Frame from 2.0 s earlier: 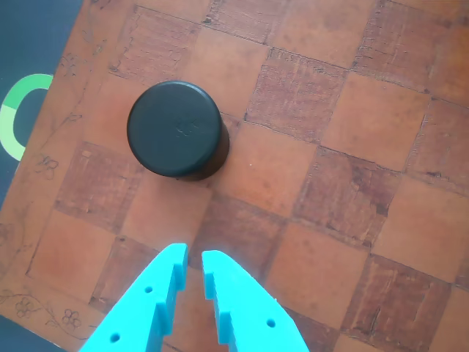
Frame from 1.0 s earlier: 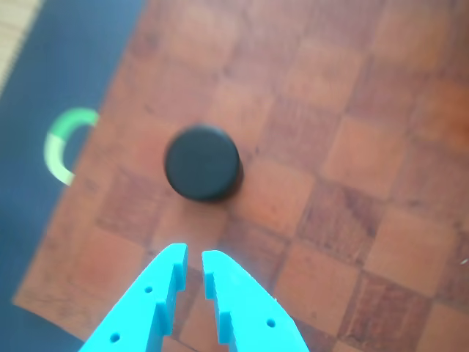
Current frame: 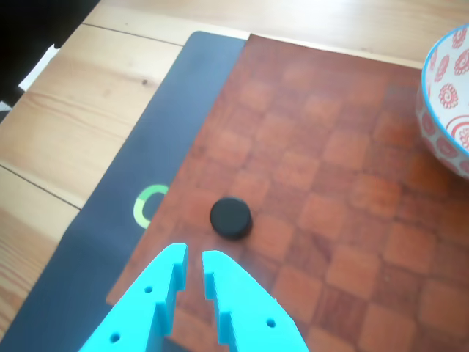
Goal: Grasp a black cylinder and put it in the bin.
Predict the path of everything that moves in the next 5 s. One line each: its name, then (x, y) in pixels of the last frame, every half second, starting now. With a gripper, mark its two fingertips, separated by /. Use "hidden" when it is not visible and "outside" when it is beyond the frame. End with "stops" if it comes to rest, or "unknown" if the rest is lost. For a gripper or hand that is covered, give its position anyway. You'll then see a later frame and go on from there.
black cylinder: (231, 218) (227, 193) (223, 168) (240, 194) (276, 240) (281, 269) (273, 276) (259, 273) (245, 270) stops
cyan gripper: (182, 246)/(207, 252) (182, 246)/(208, 252) (182, 246)/(209, 252) (182, 246)/(338, 249) (182, 246)/(385, 257) (182, 246)/(366, 253) (182, 246)/(331, 248) (182, 246)/(317, 247) (182, 246)/(303, 246) stops

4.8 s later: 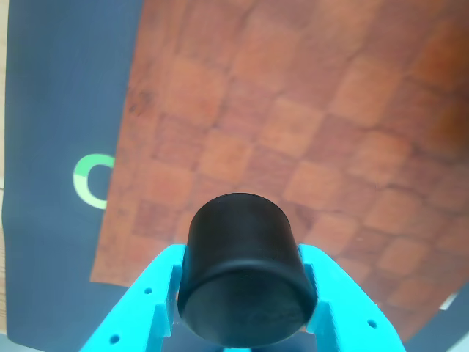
black cylinder: (245, 271) (245, 271) (245, 270) (245, 270) (252, 231) (274, 175) (286, 147) (318, 160) hidden hidden hidden
cyan gripper: (182, 246)/(303, 247) (182, 246)/(303, 246) (182, 246)/(303, 246) (182, 246)/(303, 246) (182, 246)/(294, 246) (182, 246)/(263, 247) (182, 246)/(214, 252) (182, 246)/(207, 253) stops

